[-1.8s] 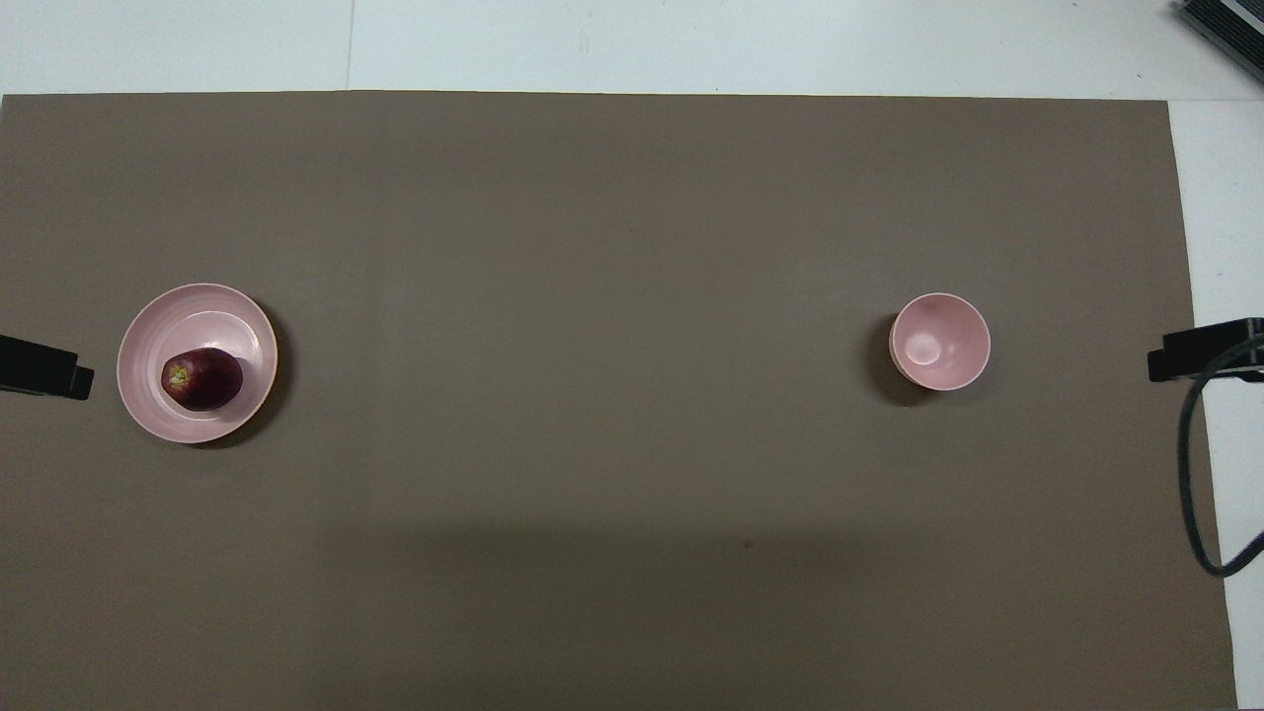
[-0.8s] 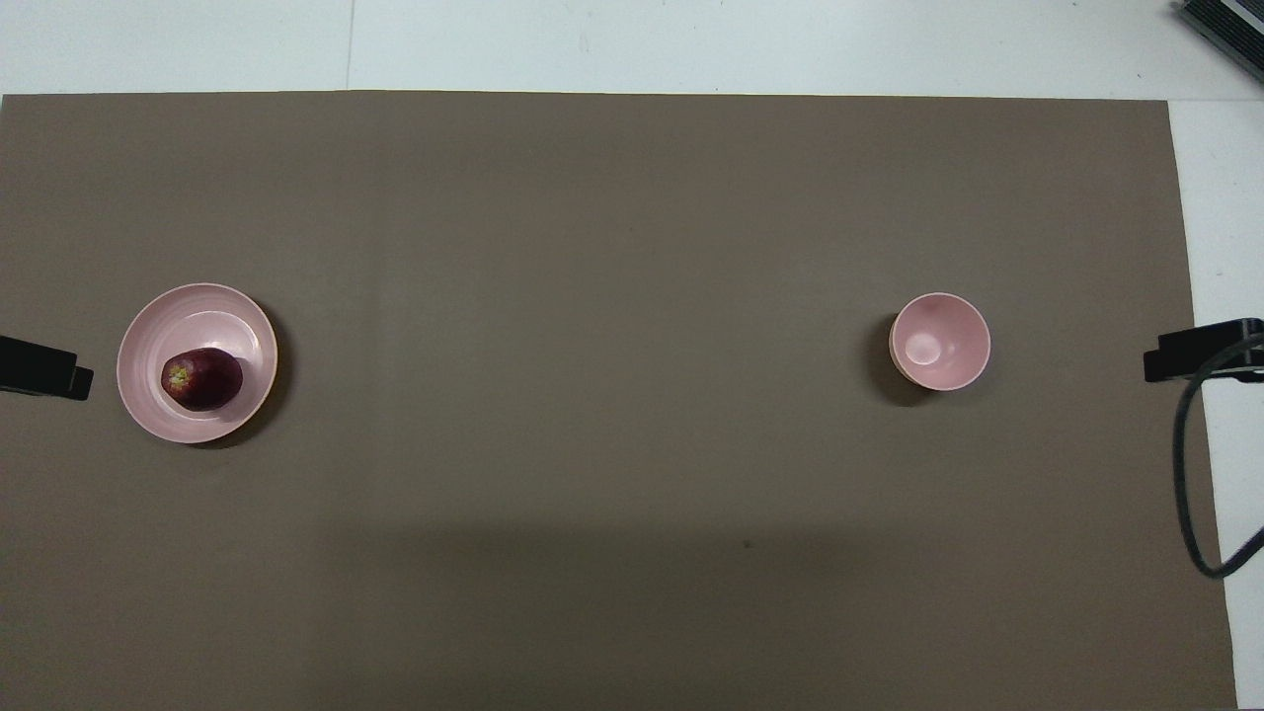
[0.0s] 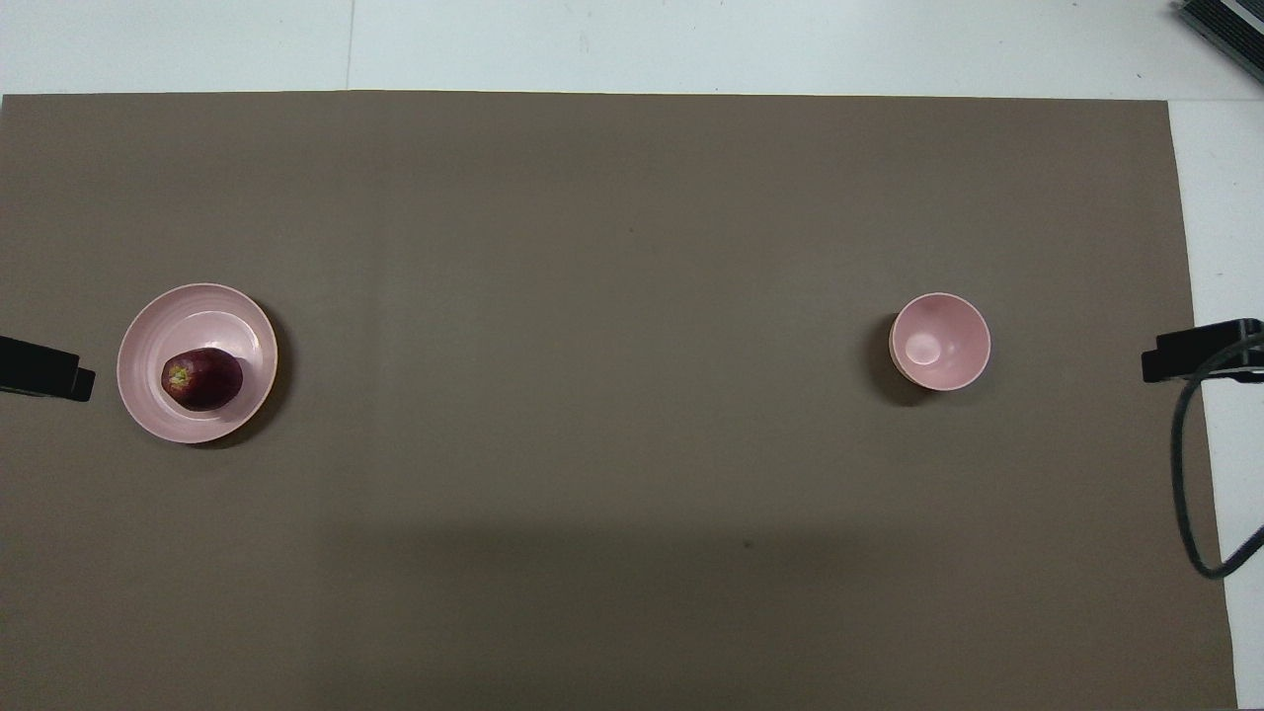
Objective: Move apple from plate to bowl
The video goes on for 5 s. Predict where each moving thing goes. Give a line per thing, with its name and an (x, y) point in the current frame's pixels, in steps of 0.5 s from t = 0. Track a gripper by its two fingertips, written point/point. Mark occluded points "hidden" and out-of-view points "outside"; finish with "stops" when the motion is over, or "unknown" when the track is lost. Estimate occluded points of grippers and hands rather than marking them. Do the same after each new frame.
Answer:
dark red apple: (201, 377) (201, 377) (201, 377) (201, 377) (201, 377) (201, 377) (203, 377) (197, 376) (249, 364) (386, 355) (519, 350)
robot's left gripper: (87, 383)/outside (89, 384)/outside (123, 360)/(21, 350) (164, 370)/(79, 358) (208, 366)/(135, 358) (224, 363)/(154, 360) (227, 370)/(167, 368) (211, 366)/(161, 363) (265, 344)/(219, 351) (415, 329)/(378, 348) (533, 327)/(497, 353)
robot's right gripper: outside/(1154, 367) outside/(1156, 366) outside/(1157, 366) outside/(1157, 366) outside/(1157, 366) outside/(1157, 366) outside/(1157, 366) outside/(1157, 368) (1259, 376)/(1142, 379) (1153, 409)/(1056, 387) (930, 400)/(861, 331)

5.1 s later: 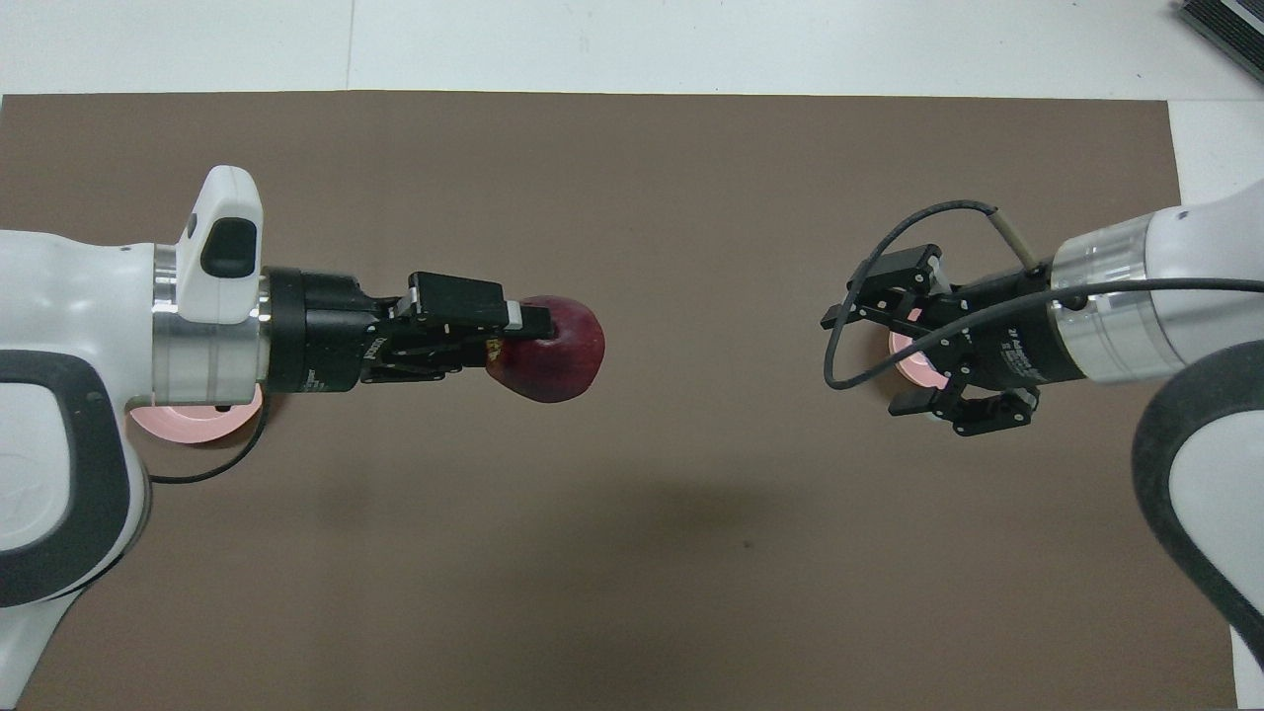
dark red apple: (547, 350) (653, 328) (685, 329) (691, 332) (695, 336) (697, 340) (697, 342) (745, 348) (803, 355) (911, 344) (936, 337)
robot's left gripper: (557, 316)/(521, 345) (668, 298)/(625, 330) (692, 301)/(647, 335) (699, 307)/(654, 342) (701, 309)/(656, 344) (702, 310)/(657, 346) (686, 300)/(623, 345) (592, 329)/(515, 354) (426, 341)/(338, 355) (314, 336)/(218, 336) (161, 325)/(48, 322)
robot's right gripper: (894, 400)/(832, 322) (827, 373)/(798, 266) (752, 373)/(733, 260) (732, 380)/(711, 266) (708, 396)/(683, 282) (700, 388)/(679, 291) (700, 387)/(678, 291) (736, 382)/(708, 292) (879, 372)/(822, 322) (938, 325)/(875, 316) (966, 314)/(904, 322)

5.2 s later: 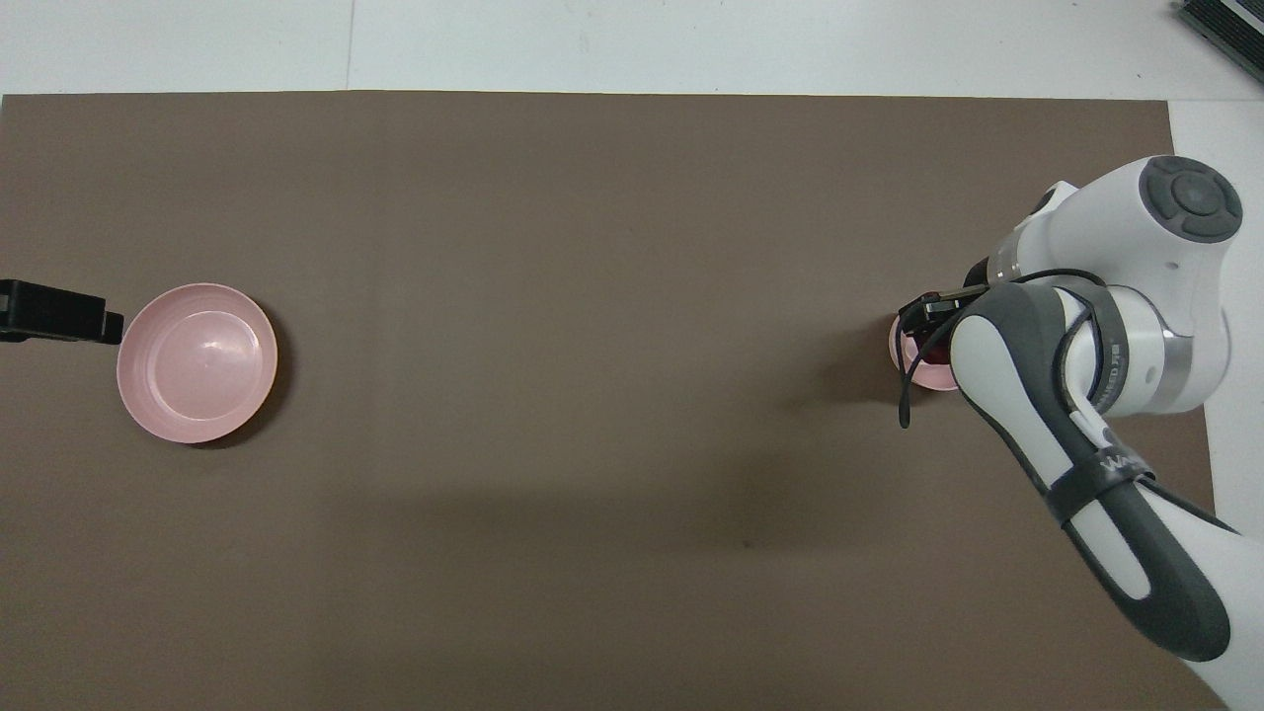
robot's left gripper: (115, 327)/outside (101, 350)/outside (88, 363)/outside (85, 366)/outside (80, 369)/outside stops

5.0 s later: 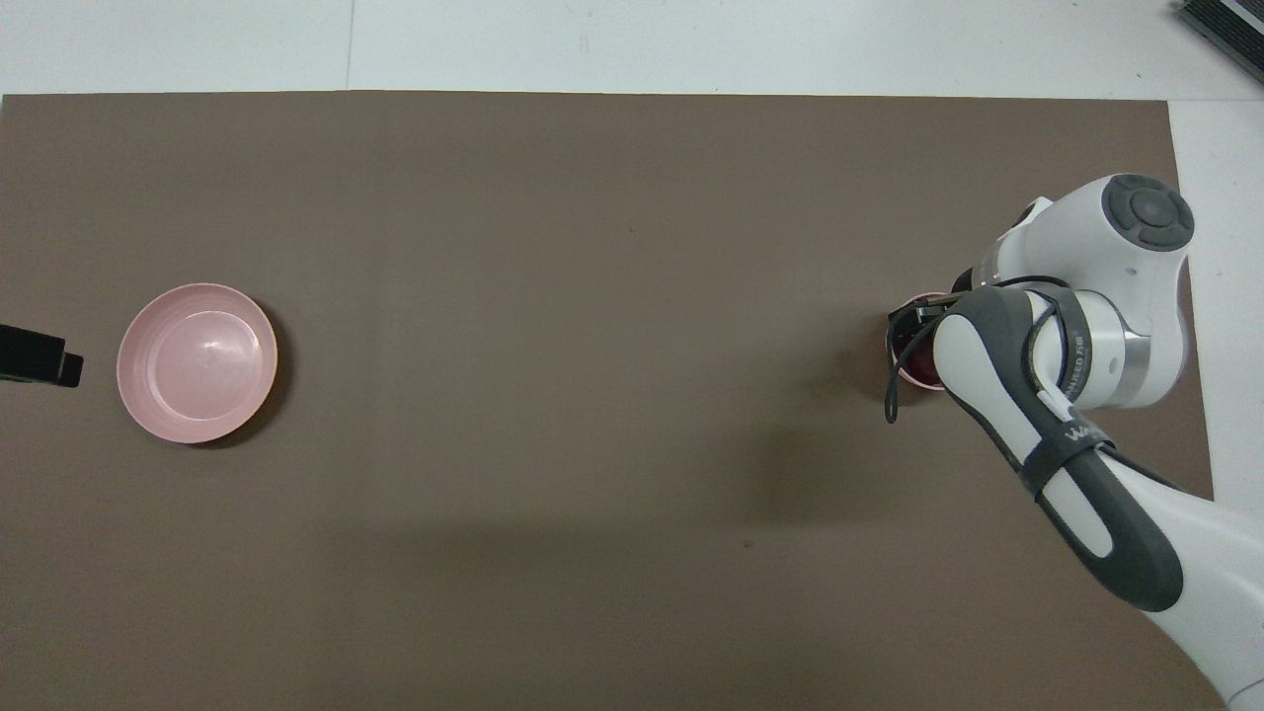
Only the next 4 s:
robot's right gripper: (969, 325)/(902, 334) (1016, 298)/(940, 309) (1092, 305)/(1002, 320) (1220, 345)/(1112, 355) outside/(1189, 378) outside/(1170, 387) outside/(1180, 408) outside/(1173, 398) outside/(1174, 397)

